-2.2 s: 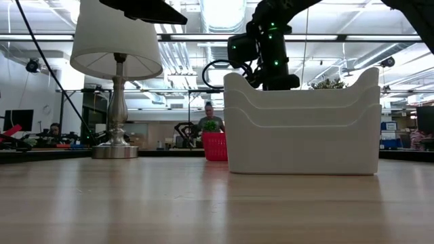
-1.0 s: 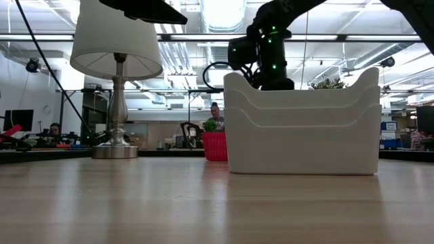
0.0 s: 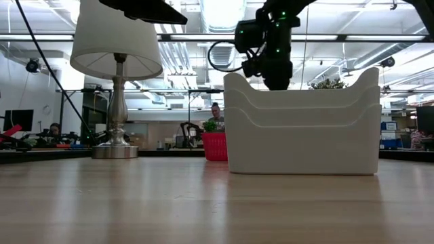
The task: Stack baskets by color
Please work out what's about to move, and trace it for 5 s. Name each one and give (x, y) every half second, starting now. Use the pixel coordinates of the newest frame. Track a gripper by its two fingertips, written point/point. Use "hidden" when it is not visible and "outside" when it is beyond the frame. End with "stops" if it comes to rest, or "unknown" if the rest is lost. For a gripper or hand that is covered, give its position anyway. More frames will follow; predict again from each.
red plastic basket: hidden hidden hidden hidden hidden hidden hidden hidden hidden (403, 4) (285, 16)
robot's left gripper: (186, 21)/(182, 19) (186, 21)/(182, 19) (186, 20)/(182, 18) (188, 15)/(185, 13) stops
robot's right gripper: (278, 109)/(278, 109) (273, 91)/(273, 91) (304, 57)/(304, 57) (356, 30)/(354, 37) outside outside outside outside outside outside (285, 13)/(285, 13)

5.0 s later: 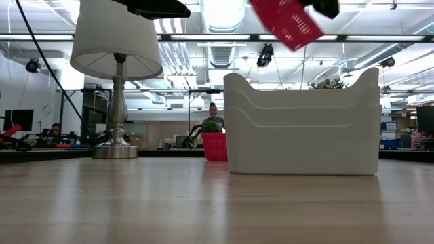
red plastic basket: (285, 16) (253, 65) (220, 83) (190, 93) (186, 113) (181, 133) (178, 148) (178, 148) (178, 148) (177, 148) (183, 131)
robot's left gripper: (189, 13)/(186, 10) (189, 13)/(186, 10) (196, 13)/(195, 11) (193, 10)/(193, 8) (175, 34)/(174, 30) (162, 41)/(159, 38) (164, 59)/(163, 55) (194, 89)/(196, 87) (192, 118)/(199, 117) (191, 139)/(197, 140) (187, 145)/(188, 145)
robot's right gripper: (285, 13)/(285, 13) (261, 61)/(261, 61) (231, 81)/(231, 81) (204, 91)/(204, 91) (189, 110)/(189, 110) (187, 114)/(189, 116) (194, 96)/(200, 101) (247, 44)/(246, 48) (292, 24)/(287, 27) (303, 17)/(299, 19) (300, 26)/(296, 27)

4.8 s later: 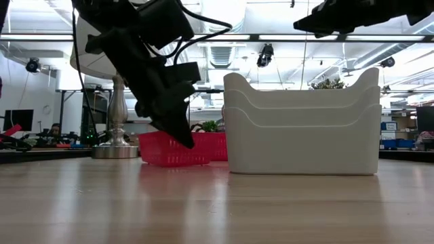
red plastic basket: (176, 148) (193, 106) (209, 63) (224, 88) (227, 112) (227, 124) (227, 129) (227, 129) (228, 133) (228, 142) (229, 144)
robot's left gripper: (188, 143)/(192, 144) (178, 123)/(178, 123) (203, 51)/(203, 51) (222, 87)/(222, 87) (222, 109)/(222, 109) (223, 117)/(223, 117) (222, 118)/(222, 118) (224, 117)/(224, 117) (224, 116)/(224, 118) (226, 98)/(226, 99) (219, 77)/(218, 75)
robot's right gripper: (299, 24)/(296, 25) (300, 27)/(297, 28) (303, 39)/(300, 40) (304, 39)/(302, 40) (305, 41)/(302, 41) (306, 47)/(304, 47) (307, 48)/(304, 48) (308, 48)/(305, 48) (308, 50)/(305, 51) stops

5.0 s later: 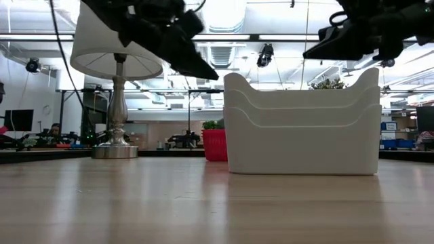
robot's left gripper: (219, 77)/(218, 75) (181, 55)/(178, 52) (143, 49)/(139, 47) (129, 57)/(124, 54) (131, 72)/(127, 70) (132, 87)/(128, 86) (131, 110)/(127, 109) (126, 133)/(121, 133) (119, 152)/(112, 154) (112, 166)/(104, 168) (121, 156)/(115, 158)
robot's right gripper: (308, 54)/(305, 54) (312, 66)/(310, 66) (326, 66)/(324, 65) (339, 63)/(338, 63) (338, 71)/(337, 71) (334, 77)/(334, 77) stops

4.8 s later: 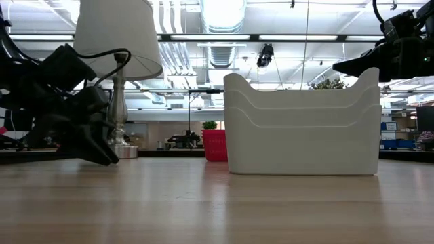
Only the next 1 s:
robot's left gripper: (115, 163)/(108, 165) (124, 154)/(118, 155) (124, 153)/(118, 155)

